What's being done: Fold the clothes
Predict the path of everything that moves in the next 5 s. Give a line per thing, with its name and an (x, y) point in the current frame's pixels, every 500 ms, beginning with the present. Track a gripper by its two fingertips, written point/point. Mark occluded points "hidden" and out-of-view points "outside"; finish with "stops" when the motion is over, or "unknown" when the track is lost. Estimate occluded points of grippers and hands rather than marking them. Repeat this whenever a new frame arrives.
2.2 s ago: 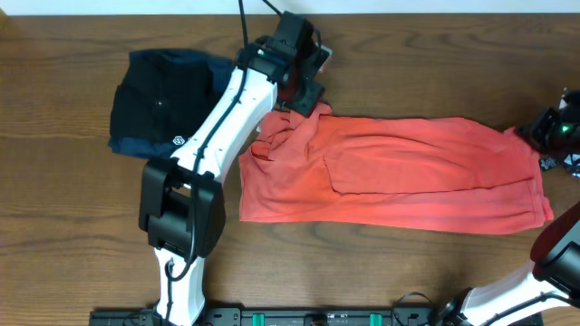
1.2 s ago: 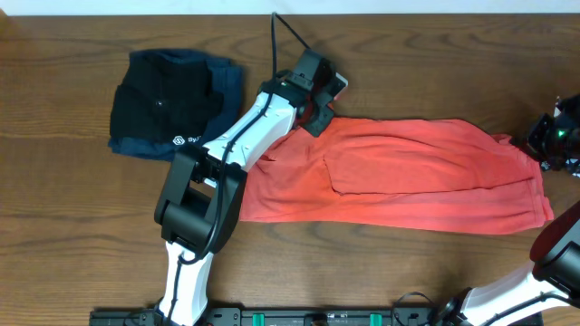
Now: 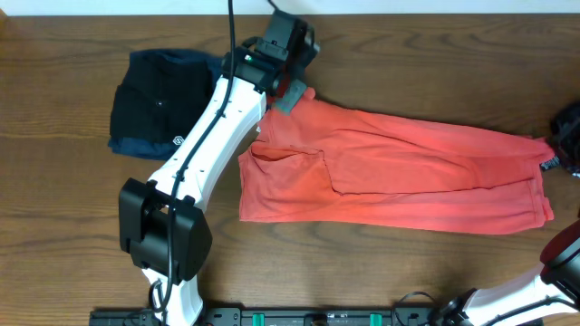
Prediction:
robot's left gripper: (278, 91)/(281, 93) (287, 79)/(308, 95) (295, 93)/(313, 107) (295, 98)/(308, 109) (302, 98)/(302, 98) (302, 42)/(302, 43) (294, 99)/(295, 100) (297, 124)/(314, 136) (304, 127)/(318, 138) (302, 140)/(313, 147) (304, 113)/(305, 114)
robot's right gripper: (551, 139)/(551, 139) (554, 136)/(554, 136) (552, 136)/(552, 136) (552, 136)/(552, 136) (552, 136)/(552, 136) (563, 125)/(563, 125) (575, 122)/(575, 122) (574, 122)/(574, 122) (572, 123)/(572, 123) (572, 123)/(572, 123) (575, 111)/(575, 111)

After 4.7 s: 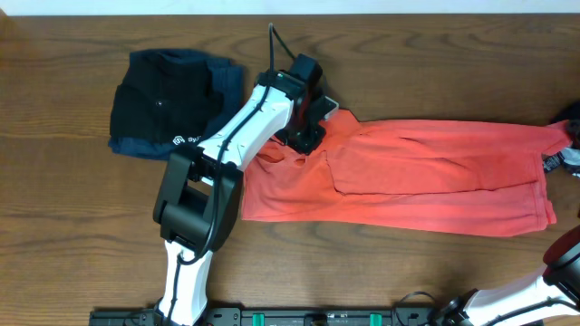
red T-shirt: (392, 172) (395, 164) (396, 155) (396, 146) (394, 141) (393, 148) (392, 161) (390, 171) (385, 173) (384, 172) (382, 169)
robot's left gripper: (311, 148)/(313, 149) (302, 72)/(303, 73) (297, 36)/(297, 37) (288, 30)/(289, 31) (290, 17)/(290, 18) (293, 33)/(294, 34) (292, 108)/(292, 109) (283, 143)/(284, 143) (286, 143)/(287, 145) (278, 130)/(297, 149) (266, 105)/(290, 116)
robot's right gripper: (572, 123)/(572, 123) (572, 109)/(572, 109) (556, 97)/(556, 97) (566, 90)/(566, 90) (570, 87)/(570, 87) (568, 87)/(568, 87) outside (571, 131)/(571, 131) (568, 151)/(569, 152) (563, 144)/outside (559, 144)/(577, 165)

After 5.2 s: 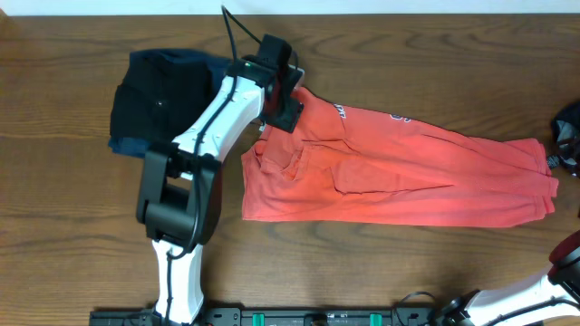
red T-shirt: (382, 169) (375, 167) (363, 164) (363, 164) (362, 164) (372, 163) (397, 162) (387, 161) (380, 161) stops
robot's left gripper: (275, 114)/(298, 124) (274, 127)/(274, 127) (248, 120)/(266, 126) (247, 121)/(267, 127) (245, 121)/(267, 127) (237, 99)/(264, 106) (237, 101)/(264, 109) (237, 103)/(263, 111) stops
robot's right gripper: (559, 145)/(576, 166) (559, 146)/(576, 167) (535, 158)/(554, 178) (520, 170)/(534, 184) (510, 167)/(515, 172) (539, 172)/(539, 172) (550, 126)/(550, 126) (433, 124)/(447, 127) (452, 125)/(484, 134) (460, 161)/(486, 174) (464, 166)/(464, 166)

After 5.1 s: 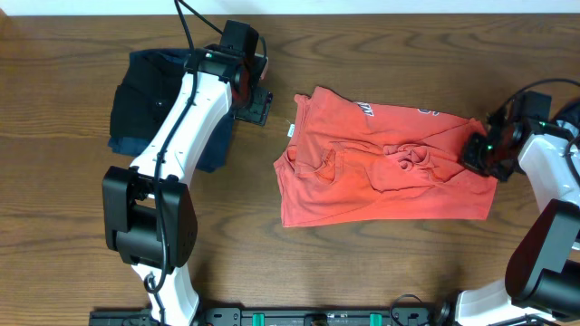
red T-shirt: (380, 161) (380, 161) (380, 161) (379, 161) (377, 161) (377, 161) (377, 161) (377, 161) (380, 161) (359, 163) (338, 155)
robot's left gripper: (235, 106)/(263, 114) (234, 110)/(262, 118) (228, 121)/(263, 131) (227, 121)/(263, 131) (227, 121)/(264, 131) (226, 121)/(265, 132) (242, 136)/(280, 139) (274, 160)/(306, 155) (312, 164)/(327, 161) (287, 159)/(288, 159) (331, 128)/(332, 128)
robot's right gripper: (459, 158)/(459, 158) (443, 152)/(453, 157) (473, 167)/(486, 177) (453, 159)/(453, 159) (405, 148)/(405, 148) (412, 140)/(424, 144) (441, 149)/(441, 149) (437, 156)/(437, 156) (436, 155)/(436, 155) (473, 131)/(473, 131) (487, 123)/(487, 123)

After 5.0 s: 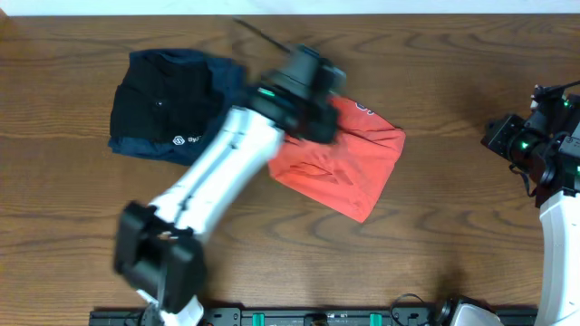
red T-shirt: (337, 154) (345, 164) (344, 164) (343, 164) (343, 169) (344, 169) (344, 169) (344, 169) (345, 168) (350, 164) (349, 164)
robot's left gripper: (340, 134)/(341, 135) (357, 167)/(376, 178) (278, 123)/(308, 130) (301, 142)/(315, 142) (363, 119)/(364, 119) (384, 138)/(409, 155) (317, 125)/(347, 135) (287, 130)/(316, 135) (285, 129)/(315, 135) (280, 130)/(311, 136) (276, 120)/(312, 129)
robot's right gripper: (487, 123)/(487, 123) (484, 126)/(485, 127) (427, 126)/(437, 129) (427, 128)/(437, 130) (428, 126)/(439, 129) (432, 124)/(446, 128) (401, 134)/(424, 137) (384, 154)/(405, 159) (407, 125)/(407, 125) (420, 107)/(438, 111) (383, 138)/(401, 141)

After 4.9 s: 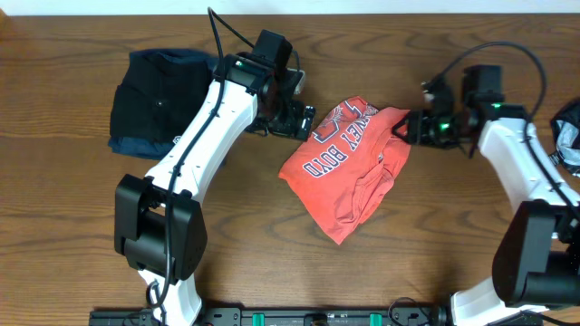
red T-shirt: (349, 164) (349, 164) (349, 164) (353, 166) (379, 187) (378, 187) (382, 190) (350, 120) (281, 34) (189, 74) (188, 87)
robot's left gripper: (274, 124)/(311, 133) (290, 117)/(323, 128) (311, 131)/(331, 141) (334, 146)/(342, 150) (348, 167)/(365, 178) (329, 150)/(355, 155) (370, 179)/(385, 183) (361, 154)/(363, 155) outside (163, 76)/(167, 74) (136, 103)/(160, 85)
robot's right gripper: (389, 132)/(404, 135) (377, 161)/(400, 164) (373, 169)/(393, 171) (389, 161)/(409, 165) (395, 157)/(408, 159) (405, 173)/(405, 173) (408, 174)/(408, 174) (425, 149)/(436, 154) (444, 124)/(461, 128) (443, 127)/(459, 132) (443, 130)/(458, 135)

